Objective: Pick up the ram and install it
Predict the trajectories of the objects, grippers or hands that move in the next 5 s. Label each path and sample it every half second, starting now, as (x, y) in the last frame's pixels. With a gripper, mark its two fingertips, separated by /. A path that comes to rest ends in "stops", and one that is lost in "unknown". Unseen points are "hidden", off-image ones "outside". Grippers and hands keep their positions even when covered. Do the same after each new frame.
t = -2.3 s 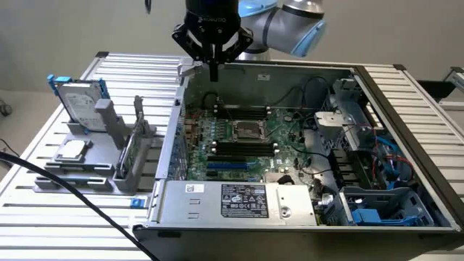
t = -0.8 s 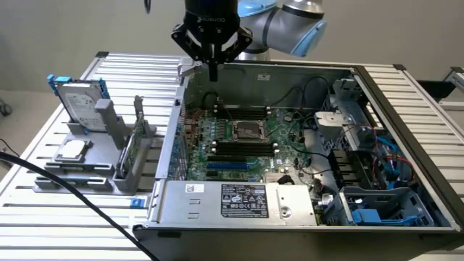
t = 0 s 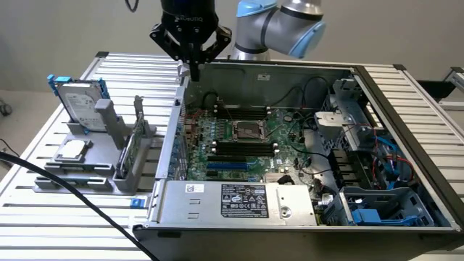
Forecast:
gripper: (197, 77)/(197, 77) (185, 77)/(184, 77) (172, 77)/(172, 77) (159, 77)/(159, 77) (147, 77)/(147, 77) (135, 78)/(134, 78) (122, 80)/(122, 80) (110, 82)/(110, 82) (98, 84)/(97, 84) (86, 88)/(86, 88) (74, 92)/(74, 92)

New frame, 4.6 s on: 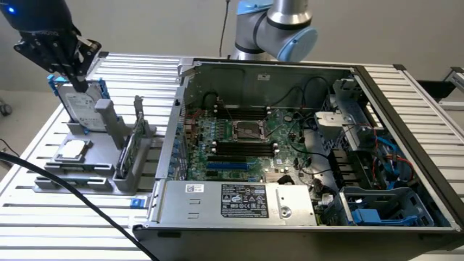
gripper: (84, 89)/(83, 89) (72, 93)/(71, 93) (63, 98)/(62, 98) (58, 104)/(58, 104) (55, 108)/(55, 108) (53, 110)/(53, 110) (51, 114)/(50, 114) (47, 118)/(47, 118) (43, 125)/(43, 125) (44, 128)/(44, 128) (47, 131)/(46, 131)

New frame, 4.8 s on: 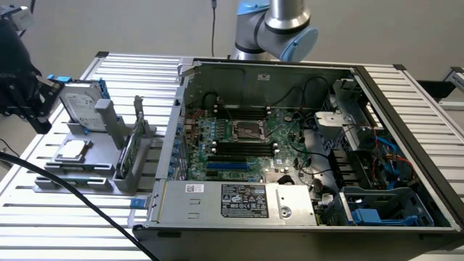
gripper: (45, 130)/(45, 130) (49, 132)/(48, 132) (50, 134)/(50, 134) (50, 134)/(49, 134) (50, 134)/(49, 134) (50, 134)/(49, 134) (48, 135)/(48, 135) (49, 137)/(49, 137) (51, 139)/(50, 139) (52, 140)/(52, 140) (54, 142)/(53, 142)

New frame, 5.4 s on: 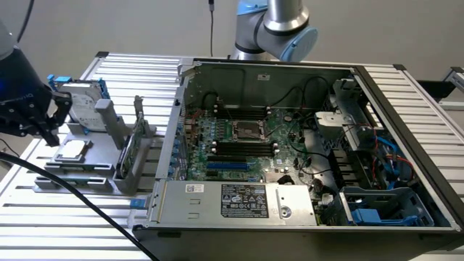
gripper: (55, 143)/(55, 143) (56, 144)/(56, 145) (57, 146)/(57, 146) (58, 147)/(58, 147) (59, 148)/(59, 148) (60, 149)/(60, 149) (61, 149)/(60, 150) stops

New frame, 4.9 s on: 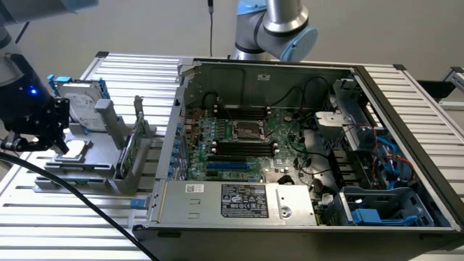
gripper: (63, 152)/(63, 152) (62, 153)/(62, 153) (61, 154)/(60, 155) (60, 155)/(54, 164) (59, 159)/(52, 171) (60, 163)/(53, 175) (62, 166)/(56, 178) (64, 169)/(59, 181) (67, 172)/(62, 183) (69, 174)/(64, 185) (72, 176)/(67, 187)

